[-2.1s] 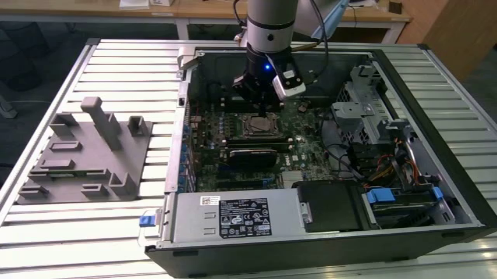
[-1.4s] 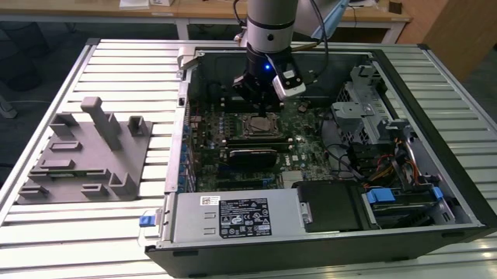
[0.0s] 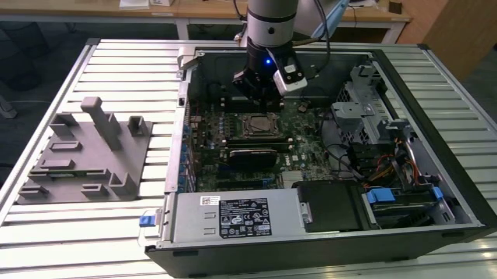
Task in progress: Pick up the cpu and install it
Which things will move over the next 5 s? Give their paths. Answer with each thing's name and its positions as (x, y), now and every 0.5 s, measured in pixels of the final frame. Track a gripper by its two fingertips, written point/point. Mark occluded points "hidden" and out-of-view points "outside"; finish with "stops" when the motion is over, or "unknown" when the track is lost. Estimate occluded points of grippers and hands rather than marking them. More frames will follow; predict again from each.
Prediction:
gripper: (262, 111)/(262, 111) (262, 111)/(262, 111) (262, 113)/(262, 113) (263, 116)/(262, 116) (263, 120)/(263, 120) (263, 125)/(263, 125) (263, 128)/(262, 128) (259, 129)/(259, 129) (257, 130)/(257, 130) (255, 132)/(255, 132) (253, 133)/(252, 133)

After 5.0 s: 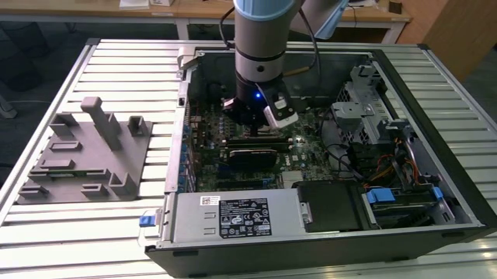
gripper: (253, 133)/(252, 133) (250, 135)/(250, 135) (249, 136)/(248, 136) (248, 135)/(247, 135) (247, 136)/(247, 136) (247, 136)/(246, 136) (246, 135)/(245, 135) (245, 137)/(244, 137) stops

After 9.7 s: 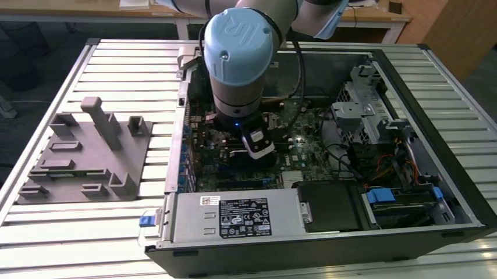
gripper: (237, 134)/(237, 134) (237, 132)/(237, 132) (237, 135)/(237, 135) (240, 136)/(239, 136) (244, 135)/(244, 135) (246, 132)/(246, 132) (249, 131)/(249, 131) (252, 130)/(252, 130) (254, 128)/(254, 128) (257, 127)/(256, 127) (259, 125)/(259, 125)

